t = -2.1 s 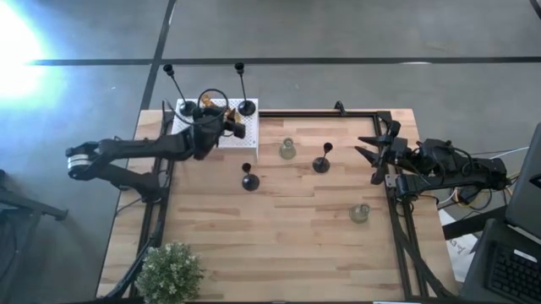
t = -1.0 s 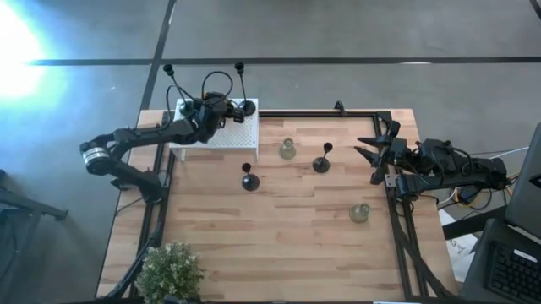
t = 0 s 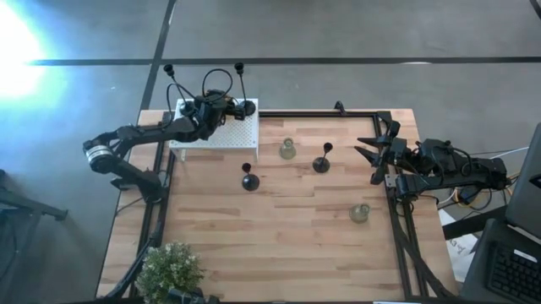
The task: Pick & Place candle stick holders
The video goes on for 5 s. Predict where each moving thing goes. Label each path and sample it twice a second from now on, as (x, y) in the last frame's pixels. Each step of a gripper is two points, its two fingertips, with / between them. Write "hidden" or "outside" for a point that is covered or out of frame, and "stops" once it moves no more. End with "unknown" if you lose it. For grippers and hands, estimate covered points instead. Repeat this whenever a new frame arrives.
robot's left gripper: (225, 98)/(231, 99) (222, 98)/(233, 101) (222, 97)/(234, 100) (220, 95)/(233, 98) (223, 104)/(235, 111) (238, 123)/(242, 128) (237, 117)/(237, 117) (239, 112)/(239, 112) (236, 109)/(236, 109) (233, 106)/(233, 106) (241, 108)/(241, 108)

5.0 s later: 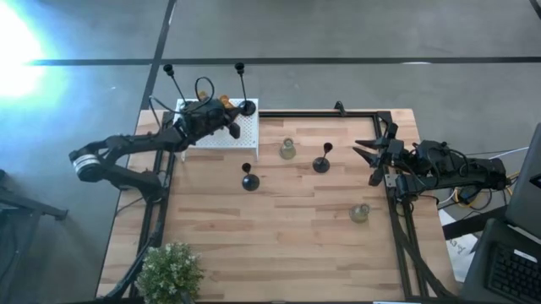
robot's left gripper: (241, 108)/(241, 108) (227, 108)/(227, 108) (227, 113)/(227, 113) (229, 113)/(229, 113) (224, 110)/(224, 110) (223, 107)/(223, 107) (224, 105)/(224, 105) (222, 104)/(222, 104) (233, 115)/(233, 115) (235, 146)/(235, 146) (232, 195)/(232, 195)

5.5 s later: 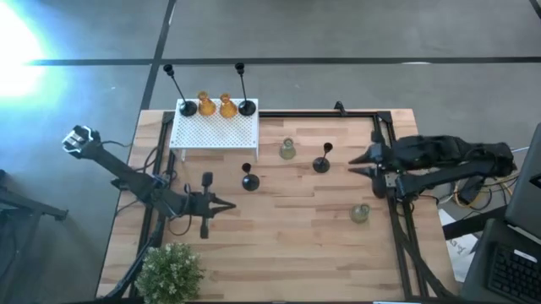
pale green glass vase: (359, 214) (359, 214) (359, 214) (359, 214) (359, 214) (359, 214) (357, 212) (355, 205) (345, 184) (319, 158) (283, 138)
robot's left gripper: (236, 205)/(236, 206) (236, 203)/(236, 203) (237, 202)/(237, 202) (239, 195)/(239, 196) (240, 196)/(240, 197) (240, 196)/(240, 197) (240, 196)/(240, 197) (240, 196)/(240, 197) (240, 188)/(240, 188) (237, 166)/(237, 167) (226, 149)/(226, 150)
robot's right gripper: (348, 170)/(348, 164) (361, 196)/(363, 190) (372, 216)/(376, 209) (368, 223)/(374, 217) (360, 218)/(369, 211) (355, 215)/(365, 207) (354, 210)/(361, 206) (354, 204)/(359, 201) (342, 184)/(346, 180) (321, 157)/(323, 151) (282, 138)/(283, 132)

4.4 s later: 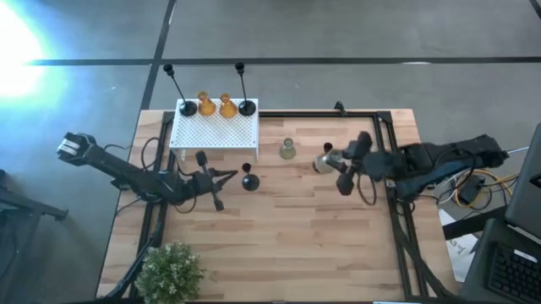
pale green glass vase: (326, 162) (290, 142) (265, 129) (248, 121) stops
robot's left gripper: (238, 171)/(238, 172) (226, 149)/(227, 149) (226, 149)/(226, 150) (217, 141)/(218, 141) (217, 142)/(218, 142) (217, 141)/(217, 142) (217, 142)/(217, 142) (217, 142)/(217, 143) (217, 142)/(217, 143) (217, 144)/(218, 145) (220, 147)/(220, 148)
robot's right gripper: (327, 161)/(330, 155) (291, 141)/(292, 135) (254, 124)/(255, 118) (243, 118)/(244, 113) (242, 122)/(243, 116) (241, 123)/(242, 117) (241, 123)/(242, 117) (241, 125)/(242, 114) (251, 126)/(253, 110) (286, 136)/(289, 121) (290, 139)/(292, 128)

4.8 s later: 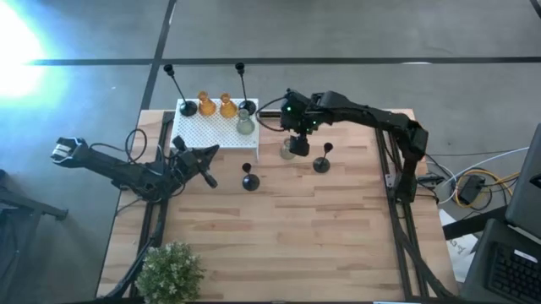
pale green glass vase: (287, 149) (287, 149) (287, 149) (288, 150) (289, 152) (295, 150) (291, 159) (285, 170) (284, 177) stops
robot's left gripper: (218, 145)/(219, 146) (223, 151)/(224, 152) (223, 151)/(224, 152) (223, 151)/(224, 152) (223, 151)/(224, 152) (226, 157)/(227, 158) (234, 165)/(236, 174) (260, 168)/(262, 178) (283, 168)/(284, 178) (292, 172)/(292, 181) (292, 173)/(292, 185)
robot's right gripper: (291, 141)/(293, 129) (289, 133)/(292, 126) (291, 138)/(294, 131) (287, 146)/(290, 140) (289, 145)/(290, 144) (295, 146)/(295, 145) (296, 149)/(296, 149) (291, 170)/(291, 170) stops

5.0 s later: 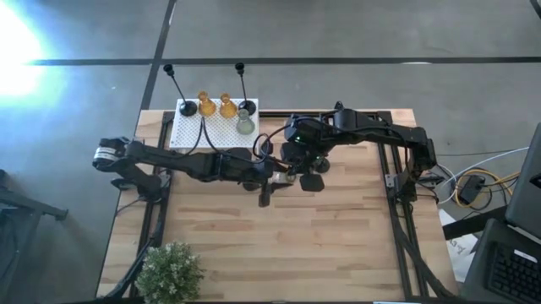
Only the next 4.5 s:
pale green glass vase: (282, 178) (281, 178) (281, 179) (279, 177) (269, 170) (233, 151) (196, 132) (183, 123) stops
robot's left gripper: (292, 173)/(292, 185) (292, 172)/(292, 183) (292, 173)/(292, 182) (288, 170)/(288, 179) (279, 161)/(280, 170) (222, 128)/(227, 135) (187, 118)/(194, 121) (181, 115)/(188, 117) (182, 115)/(189, 116) (177, 116)/(184, 116)
robot's right gripper: (289, 173)/(289, 172) (288, 173)/(288, 172) (288, 174)/(287, 171) (297, 167)/(296, 155) (319, 155)/(320, 142) (333, 162)/(335, 150) (332, 162)/(336, 150) (329, 160)/(332, 149) stops

